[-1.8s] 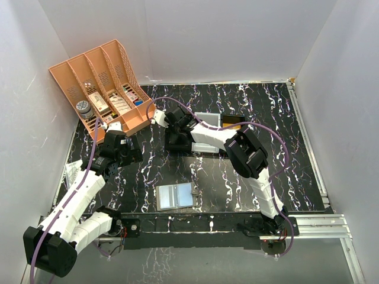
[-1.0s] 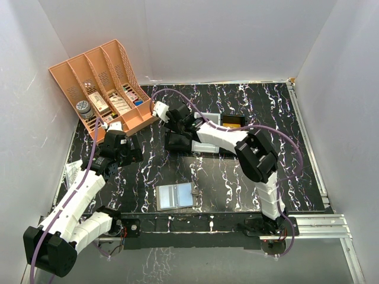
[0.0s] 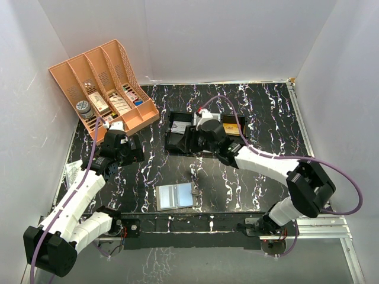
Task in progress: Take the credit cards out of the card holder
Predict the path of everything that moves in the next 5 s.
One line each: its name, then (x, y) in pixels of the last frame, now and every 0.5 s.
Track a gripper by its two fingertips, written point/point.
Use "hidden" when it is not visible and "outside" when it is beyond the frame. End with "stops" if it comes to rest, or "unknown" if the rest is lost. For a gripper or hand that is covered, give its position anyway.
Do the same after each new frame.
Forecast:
robot's right gripper: (177, 145)/(186, 143) (170, 183)/(180, 182) (163, 187)/(176, 184) (163, 193)/(177, 189) (158, 193)/(174, 189) (159, 194)/(172, 190) (157, 194)/(172, 191) (158, 192)/(173, 188) (159, 194)/(170, 190) (161, 193)/(169, 191) (164, 191)/(170, 190)

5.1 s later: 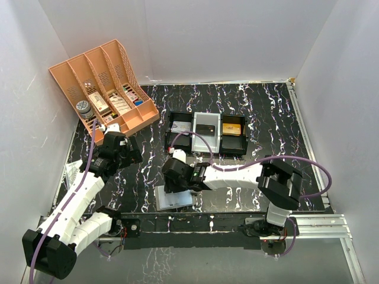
silver card with black stripe: (166, 197) (173, 193) stops
robot's left gripper: (117, 162)/(139, 155) (117, 162)/(139, 155) (117, 162)/(139, 155) (119, 161)/(140, 155) (123, 161)/(144, 156) (148, 165)/(161, 163) (160, 185)/(168, 183) (164, 193)/(168, 192) (164, 193)/(167, 192) (162, 194)/(167, 193) (163, 195)/(164, 194)
robot's right gripper: (166, 189)/(173, 188) (179, 184)/(188, 183) (192, 192)/(201, 190) (180, 187)/(189, 187) (172, 196)/(179, 196) (176, 193)/(182, 194) (178, 191)/(182, 192) (178, 191)/(180, 191) stops

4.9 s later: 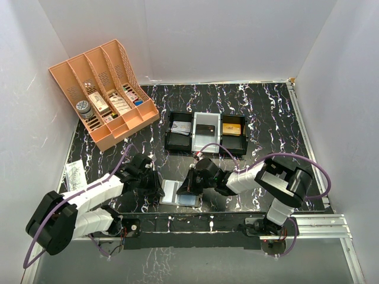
silver card with black stripe: (171, 192) (172, 192) (174, 192) (176, 192) (176, 192) (176, 192) (176, 192) (177, 192) stops
robot's left gripper: (163, 195)/(164, 194) (163, 194)/(164, 194) (163, 193)/(163, 193) (164, 188)/(170, 186) (169, 190)/(174, 189) (168, 192)/(172, 191) (168, 192)/(171, 191) (168, 193)/(171, 192) (169, 190)/(176, 188) (174, 193)/(177, 192) (174, 193)/(177, 192)
robot's right gripper: (177, 192)/(178, 192) (178, 191)/(179, 191) (180, 190)/(181, 191) (182, 190)/(183, 190) (182, 190)/(184, 191) (181, 188)/(184, 189) (179, 187)/(182, 188) (182, 187)/(183, 188) (185, 188)/(186, 188) stops

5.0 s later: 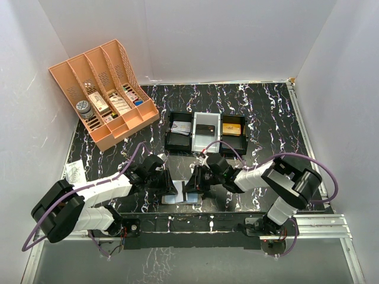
silver card with black stripe: (180, 192) (180, 192) (180, 192) (179, 192) (178, 192) (180, 191) (184, 185) (190, 171) (197, 156) (205, 139) (204, 122)
robot's left gripper: (174, 193)/(177, 192) (173, 194)/(176, 193) (171, 195)/(174, 194) (171, 196)/(173, 195) (169, 197)/(172, 196) (169, 197)/(172, 196) (165, 196)/(170, 195) (157, 188)/(173, 186) (140, 168)/(161, 165) (119, 156)/(141, 152) (115, 156)/(138, 151)
robot's right gripper: (183, 190)/(185, 191) (181, 189)/(184, 190) (182, 188)/(185, 189) (180, 189)/(183, 190) (179, 190)/(180, 190) (182, 189)/(183, 189) (186, 182)/(187, 183) (189, 181)/(189, 181) (196, 164)/(197, 164) (216, 133)/(217, 133) (199, 122)/(200, 121)

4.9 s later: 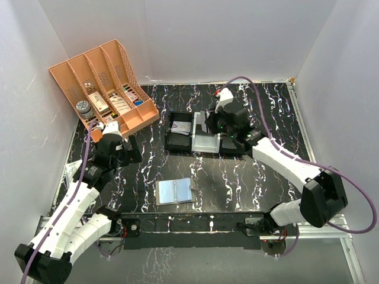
silver card with black stripe: (204, 122) hidden hidden hidden hidden hidden hidden (181, 127) stops
robot's left gripper: (116, 156)/(138, 151) (113, 156)/(136, 151) (113, 156)/(135, 151) (109, 156)/(132, 150) (109, 156)/(132, 150) (109, 156)/(132, 150) (109, 157)/(132, 151) (109, 157)/(132, 151) (106, 158)/(129, 151) stops
robot's right gripper: (205, 122)/(206, 121) (178, 127)/(179, 126) (177, 126)/(177, 125) (179, 125)/(179, 124) (180, 123)/(180, 122) (179, 127)/(180, 122) (176, 127)/(180, 118) (168, 121)/(183, 112) (167, 183)/(184, 179) (162, 192)/(181, 187) (158, 192)/(176, 186)

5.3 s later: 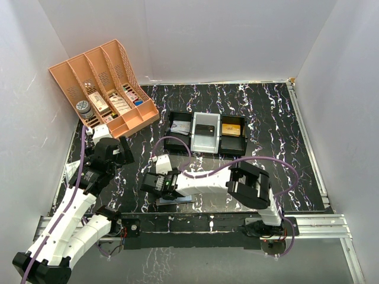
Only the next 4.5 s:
robot's left gripper: (104, 160)/(127, 152) (104, 160)/(127, 152) (104, 160)/(127, 152) (105, 160)/(128, 152) (105, 160)/(128, 152) (105, 160)/(128, 152) (126, 164)/(146, 157) (157, 185)/(168, 178) (161, 191)/(170, 184) (162, 189)/(170, 183)

